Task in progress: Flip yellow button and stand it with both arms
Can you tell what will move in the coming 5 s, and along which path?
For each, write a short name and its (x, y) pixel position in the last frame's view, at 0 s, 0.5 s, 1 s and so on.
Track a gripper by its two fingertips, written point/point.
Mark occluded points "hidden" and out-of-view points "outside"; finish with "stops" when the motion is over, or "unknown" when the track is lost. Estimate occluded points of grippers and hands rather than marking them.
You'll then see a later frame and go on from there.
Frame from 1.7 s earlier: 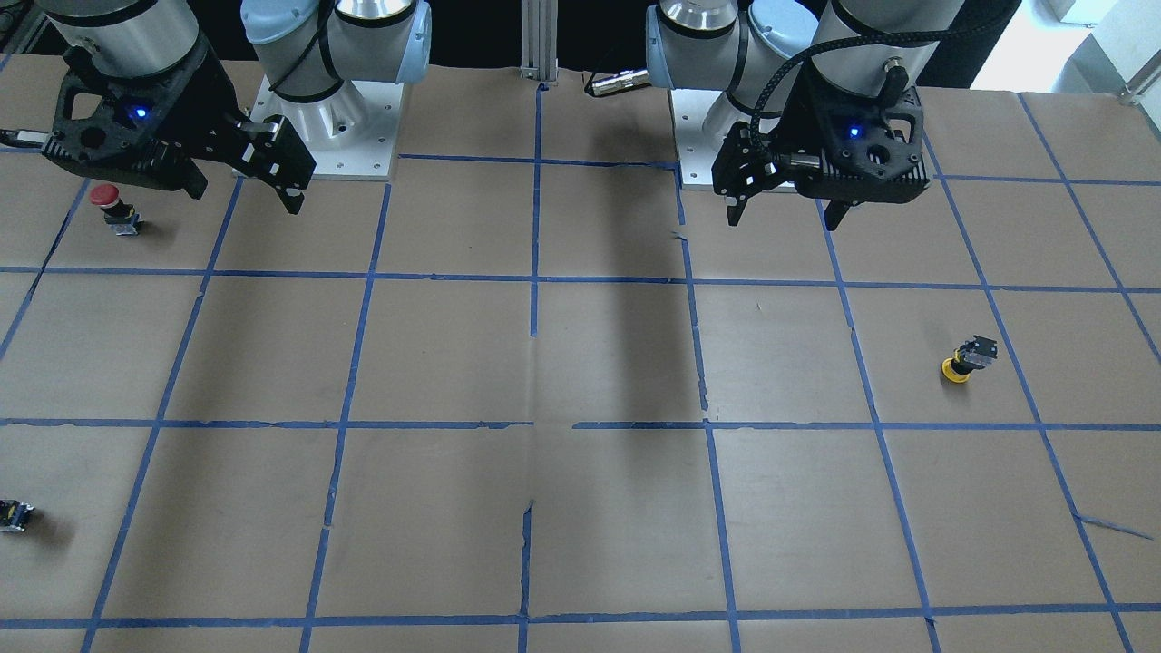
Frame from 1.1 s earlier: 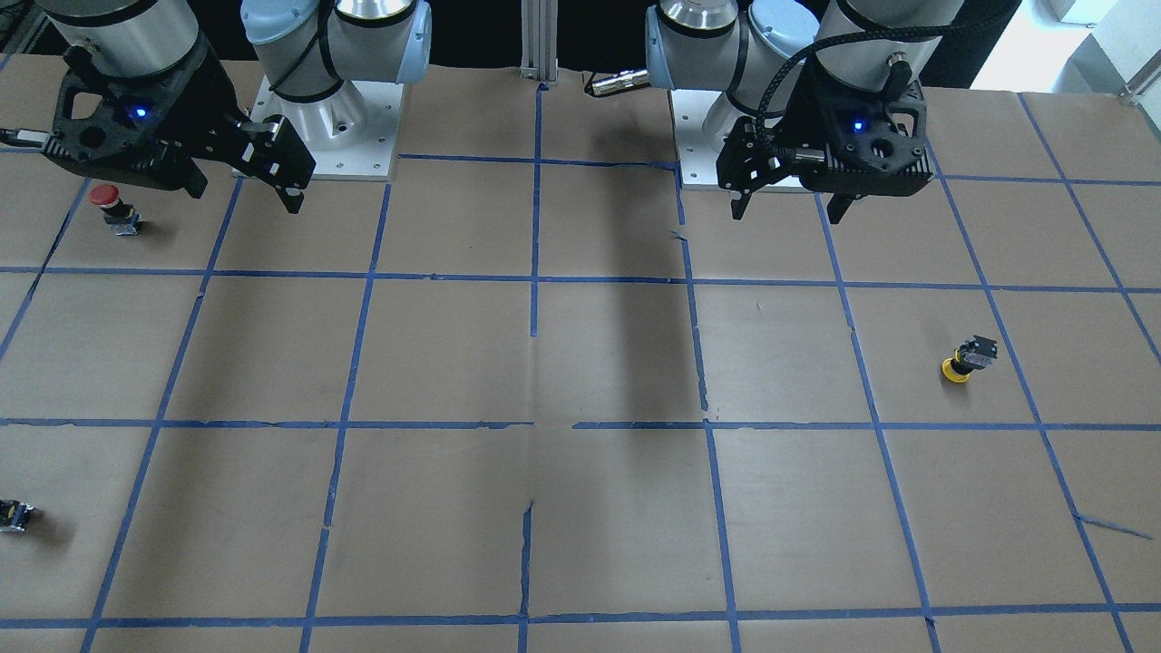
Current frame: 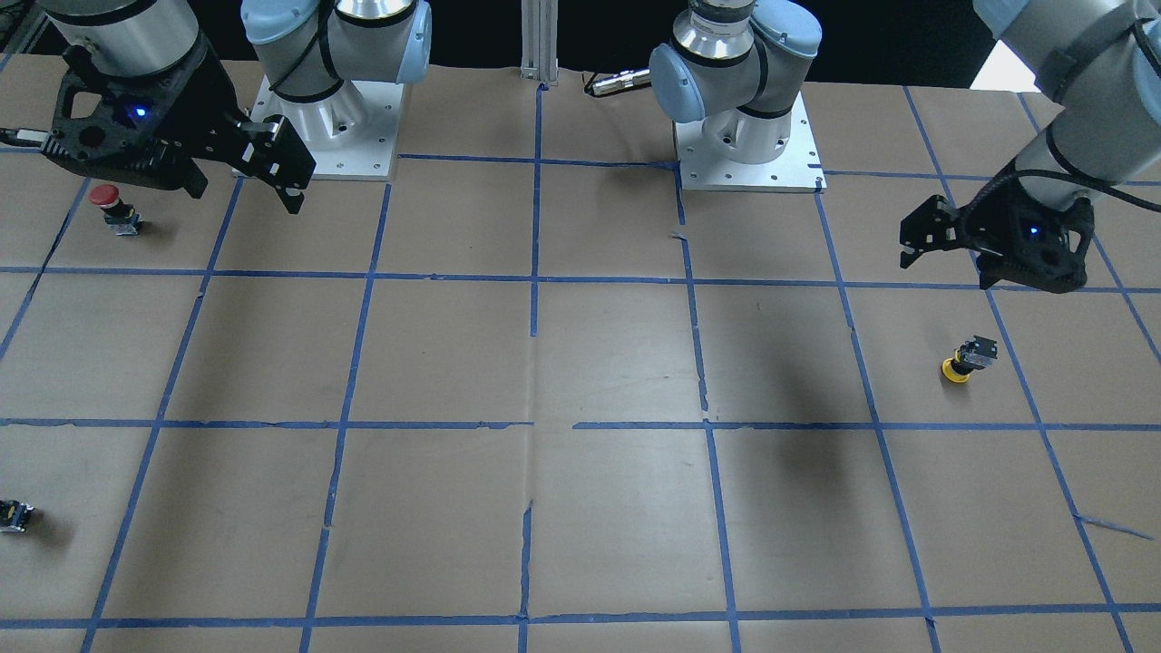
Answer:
yellow push button: (969, 359) (969, 359) (969, 359) (969, 359) (969, 359) (957, 355) (929, 345) (797, 321) (683, 290) (617, 239) (550, 189)
robot's left gripper: (997, 293)/(928, 274) (1037, 344)/(971, 323) (1022, 359)/(962, 338) (1007, 363)/(948, 345) (996, 362)/(948, 347) (986, 358)/(960, 350) (953, 346)/(927, 335) (808, 328)/(784, 312) (690, 299)/(670, 280) (599, 241)/(585, 218) (539, 181)/(531, 151)
robot's right gripper: (296, 206)/(208, 192) (301, 206)/(215, 192) (304, 209)/(219, 195) (306, 211)/(221, 197) (308, 213)/(223, 199) (305, 215)/(220, 201) (302, 225)/(219, 209) (332, 244)/(271, 217) (360, 256)/(341, 213) (387, 244)/(385, 197) (402, 233)/(408, 187)

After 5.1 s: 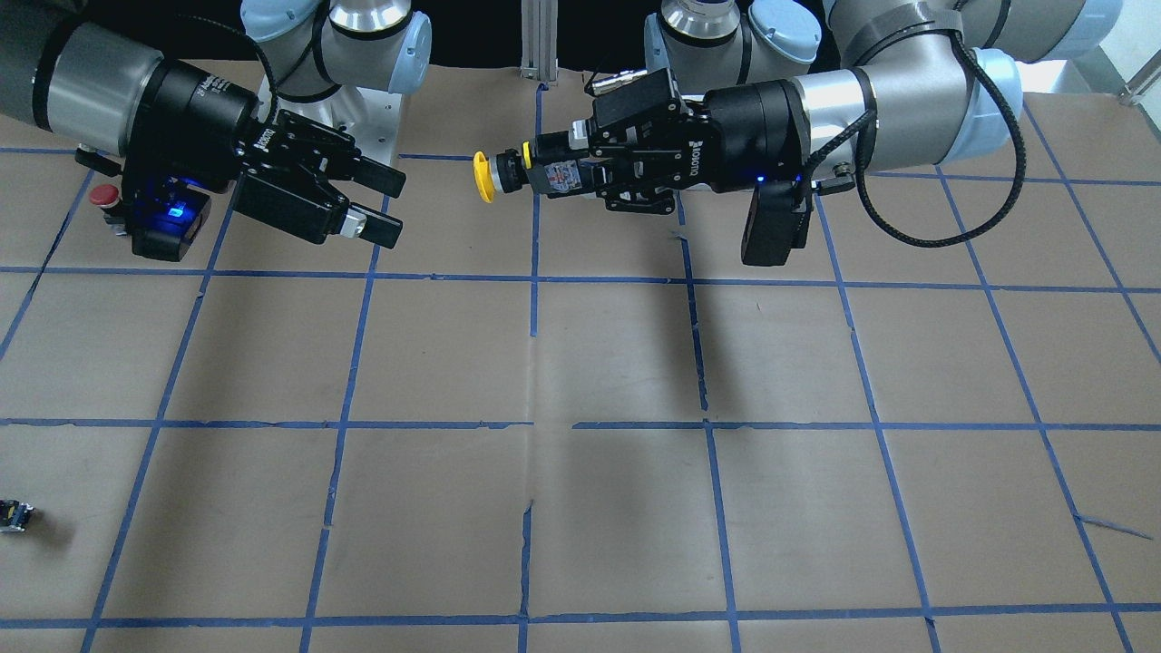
yellow push button: (532, 174) (516, 155) (501, 136) (497, 131) (497, 131) (497, 128) (493, 127) (467, 139) (368, 183) (303, 272) (233, 296)
robot's left gripper: (528, 173)/(520, 142) (512, 158)/(505, 127) (509, 147)/(503, 115) (509, 146)/(503, 114) (509, 148)/(503, 116) (509, 148)/(503, 116) (514, 148)/(505, 107) (539, 175)/(522, 116) (607, 239)/(560, 210) (724, 271)/(658, 269) (804, 288)/(724, 282)
robot's right gripper: (405, 229)/(414, 183) (426, 215)/(435, 167) (441, 194)/(451, 145) (445, 169)/(456, 123) (448, 163)/(458, 117) (464, 156)/(469, 130) (467, 152)/(471, 131) (433, 171)/(442, 149) (293, 248)/(313, 226) (263, 298)/(261, 281) (212, 310)/(193, 296)

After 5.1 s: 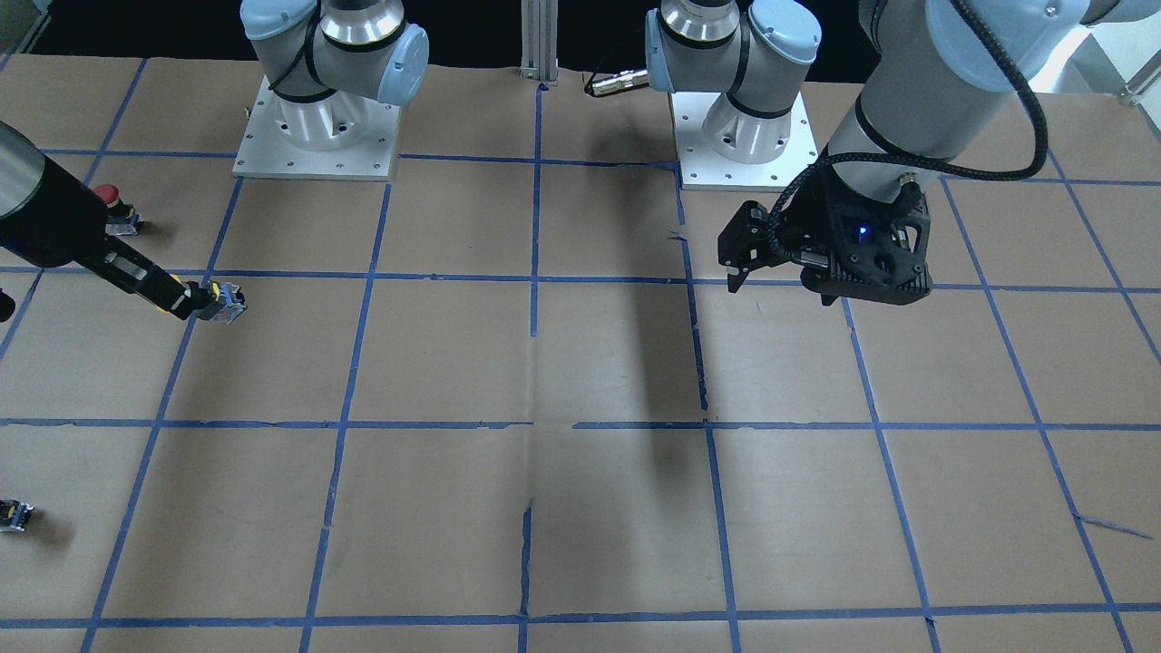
yellow push button: (212, 299) (100, 317) (57, 337) (64, 358) stops
robot's left gripper: (816, 294)/(732, 284) (801, 295)/(714, 275) (835, 292)/(745, 276) stops
robot's right gripper: (189, 311)/(165, 297) (73, 326)/(51, 304) (15, 356)/outside (40, 371)/(29, 344) (48, 370)/(38, 343) (46, 371)/(36, 344) (43, 368)/(34, 341) (53, 373)/(37, 325) (39, 374)/(17, 313) (52, 367)/(11, 310) (167, 327)/(98, 284)

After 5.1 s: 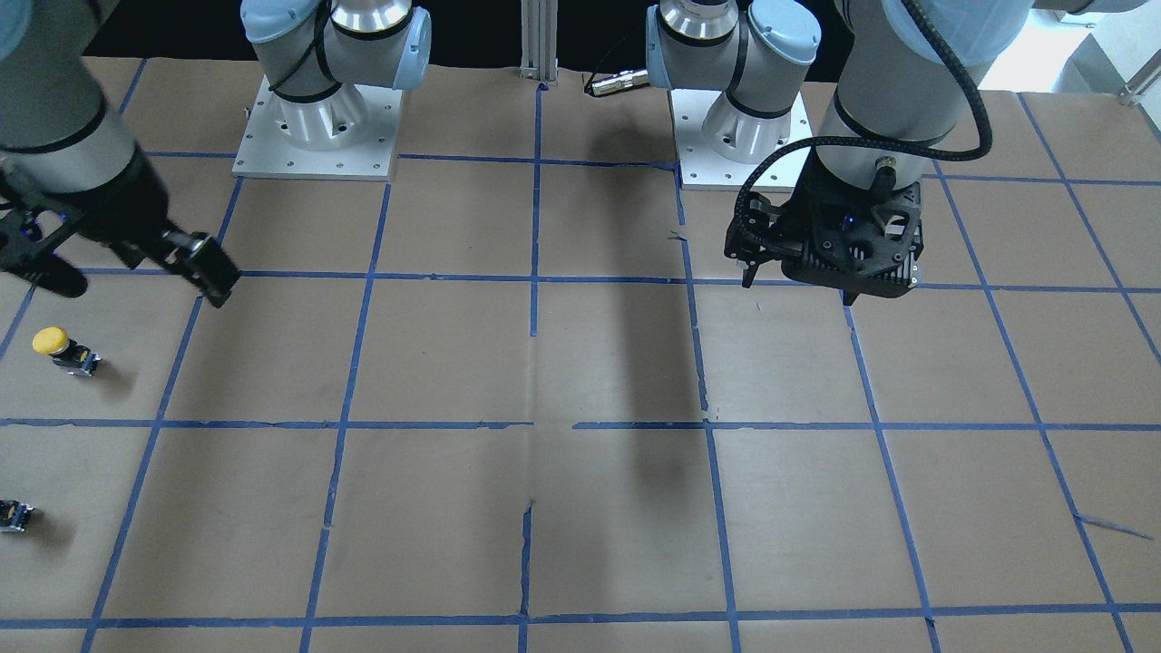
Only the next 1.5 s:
robot's right gripper: (218, 300)/(141, 264) (302, 237)/(213, 223) (297, 222)/(209, 210) (307, 203)/(219, 193)

